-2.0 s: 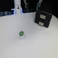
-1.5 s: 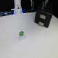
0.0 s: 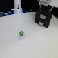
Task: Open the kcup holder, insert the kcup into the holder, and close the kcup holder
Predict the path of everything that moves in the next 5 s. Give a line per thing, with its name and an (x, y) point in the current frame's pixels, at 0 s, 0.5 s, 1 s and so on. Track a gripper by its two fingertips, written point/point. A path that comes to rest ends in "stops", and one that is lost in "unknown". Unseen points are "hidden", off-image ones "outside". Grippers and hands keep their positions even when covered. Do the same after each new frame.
black k-cup holder drawer with grey handle: (44, 14) (44, 14) (44, 14) (44, 14) (44, 15) (44, 15) (43, 16) (43, 18) (42, 20) (42, 22) (42, 22)
robot gripper with teal finger pads: (40, 11)/(48, 14) (40, 14)/(47, 17) (40, 16)/(47, 19) (39, 17)/(46, 20) (40, 18)/(46, 20) (39, 19)/(45, 21) (39, 21)/(45, 23) (38, 23)/(44, 26) (37, 26)/(44, 29) (36, 28)/(43, 32) (35, 27)/(44, 33)

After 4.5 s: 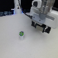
robot gripper with teal finger pads: (36, 28)/(43, 32) (35, 27)/(44, 33) (34, 26)/(43, 33) (32, 24)/(39, 33) (30, 22)/(34, 33) (28, 24)/(30, 34) (25, 25)/(26, 35) (22, 29)/(22, 38) (21, 30)/(21, 40) stops

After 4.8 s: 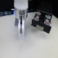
white k-cup with green lid: hidden hidden hidden (22, 36) (24, 30) (28, 21) (33, 12) (38, 9) (41, 8) (43, 9) (43, 11)
robot gripper with teal finger pads: (22, 30)/(22, 39) (22, 32)/(21, 41) (22, 33)/(21, 40) (22, 34)/(22, 38) (24, 29)/(24, 33) (28, 19)/(29, 24) (32, 11)/(35, 15) (35, 8)/(40, 12) (38, 8)/(43, 10) (40, 9)/(45, 11) (41, 12)/(45, 13)

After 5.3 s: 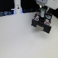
white k-cup with green lid: (43, 13) (43, 15) (42, 17) (42, 18) (42, 19) (42, 19) (42, 19) (42, 19) (42, 19) (42, 19) hidden
robot gripper with teal finger pads: (41, 13)/(45, 15) (40, 14)/(45, 16) (40, 16)/(45, 17) (40, 16)/(45, 19) (39, 16)/(47, 19) (39, 13)/(48, 16) (37, 12)/(47, 14) (36, 13)/(46, 16) (34, 16)/(44, 19) (33, 21)/(43, 25) (34, 26)/(45, 31)

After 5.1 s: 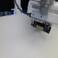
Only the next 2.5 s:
black k-cup holder drawer with grey handle: (42, 22) (42, 22) (42, 21) (43, 19) (43, 17) (44, 15)
robot gripper with teal finger pads: (34, 27)/(45, 32) (35, 31)/(45, 32) (36, 31)/(45, 31) (38, 28)/(46, 27) (40, 25)/(47, 24) (41, 21)/(47, 20)

